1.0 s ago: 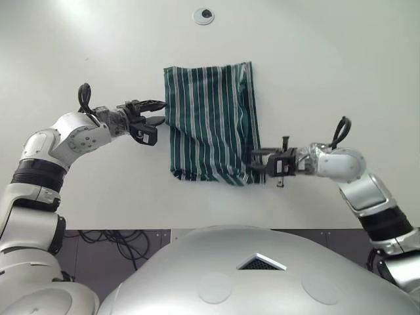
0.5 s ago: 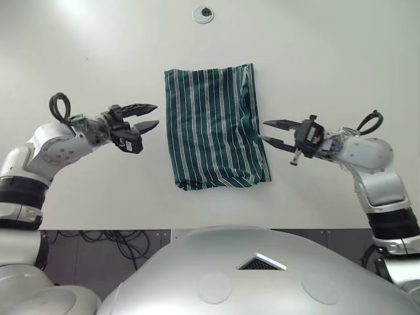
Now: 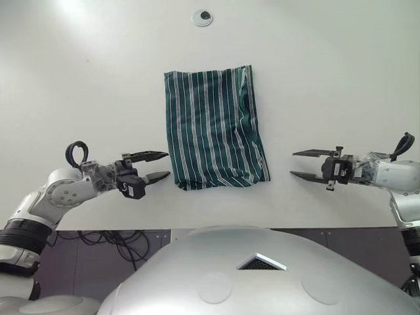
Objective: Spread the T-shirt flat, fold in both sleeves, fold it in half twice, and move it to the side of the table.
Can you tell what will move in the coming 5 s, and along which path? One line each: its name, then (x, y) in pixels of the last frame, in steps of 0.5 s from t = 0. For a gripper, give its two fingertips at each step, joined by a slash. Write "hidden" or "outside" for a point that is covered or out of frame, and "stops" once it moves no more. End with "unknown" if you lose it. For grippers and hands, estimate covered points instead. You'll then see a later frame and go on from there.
green striped T-shirt: (215, 127) (215, 127) (216, 129) (219, 137) (219, 137) (220, 139) (225, 150) (219, 166) (213, 152) (212, 151) (274, 109)
left gripper: (169, 154)/(170, 173) (178, 167)/(178, 178) (185, 178)/(184, 183) (182, 184)/(182, 186) (183, 183)/(182, 186) (184, 185)/(183, 188) (185, 191)/(184, 193) (177, 185)/(177, 188) (164, 135)/(163, 139) (137, 60)/(123, 56) (121, 35)/(103, 33)
right gripper: (292, 154)/(290, 172) (274, 163)/(274, 173) (260, 172)/(262, 177) (264, 181)/(265, 189) (265, 171)/(267, 190) (259, 175)/(261, 189) (269, 189)/(271, 196) (276, 180)/(279, 188) (252, 127)/(253, 135) (227, 124)/(223, 142) (293, 97)/(297, 107)

